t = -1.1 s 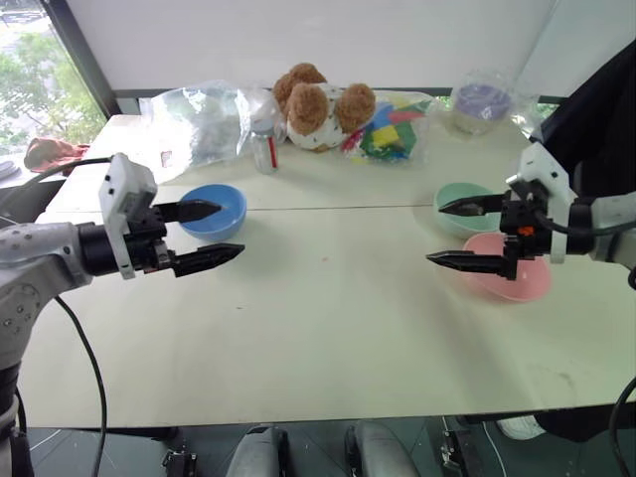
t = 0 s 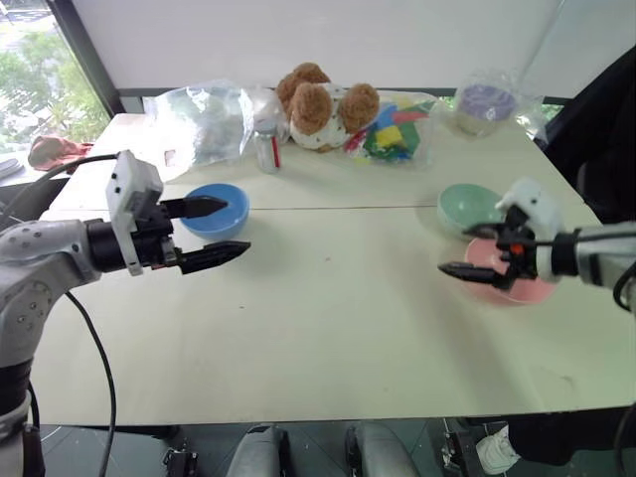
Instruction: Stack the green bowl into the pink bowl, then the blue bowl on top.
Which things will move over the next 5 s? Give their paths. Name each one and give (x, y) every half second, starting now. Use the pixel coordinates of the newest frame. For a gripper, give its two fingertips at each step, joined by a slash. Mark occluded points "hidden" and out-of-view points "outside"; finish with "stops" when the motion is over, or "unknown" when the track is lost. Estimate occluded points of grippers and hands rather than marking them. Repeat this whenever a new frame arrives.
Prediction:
pink bowl: (507, 266) (507, 266) (448, 240) (390, 240) (357, 258) (332, 272) stops
green bowl: (470, 211) (470, 211) (470, 211) (470, 211) (470, 211) (468, 210) (450, 201) (385, 190) (331, 263) (336, 269) (336, 269)
left gripper: (228, 204)/(251, 244) (234, 208)/(255, 249) (235, 203)/(256, 244) (234, 201)/(256, 243) (233, 199)/(256, 242) (233, 198)/(256, 240) (234, 197)/(257, 238) (231, 197)/(253, 239) (225, 203)/(248, 244) (206, 205)/(231, 244) (197, 213)/(214, 236)
right gripper: (461, 232)/(437, 266) (480, 275)/(462, 297) (446, 259)/(429, 273) (426, 228)/(410, 250) (435, 203)/(420, 236) (443, 192)/(430, 228) (440, 210)/(427, 232) (391, 210)/(381, 227) (338, 276)/(341, 300) (336, 228)/(348, 282) (356, 195)/(351, 248)

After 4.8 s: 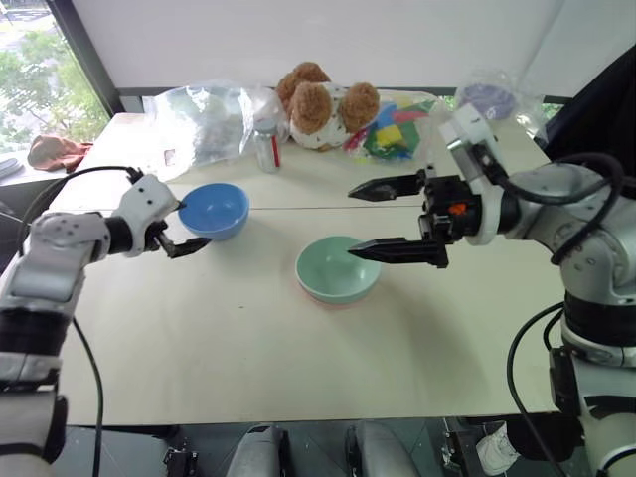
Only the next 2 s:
blue bowl: (213, 212) (201, 207) (302, 187) (344, 241) (335, 262)
left gripper: (186, 205)/(212, 240) (214, 227)/(219, 232) (293, 206)/(299, 219) (324, 258)/(325, 271) (337, 226)/(316, 271)
right gripper: (348, 195)/(347, 250) (369, 195)/(358, 245) (420, 198)/(404, 242) (453, 220)/(432, 263) (454, 225)/(433, 268)

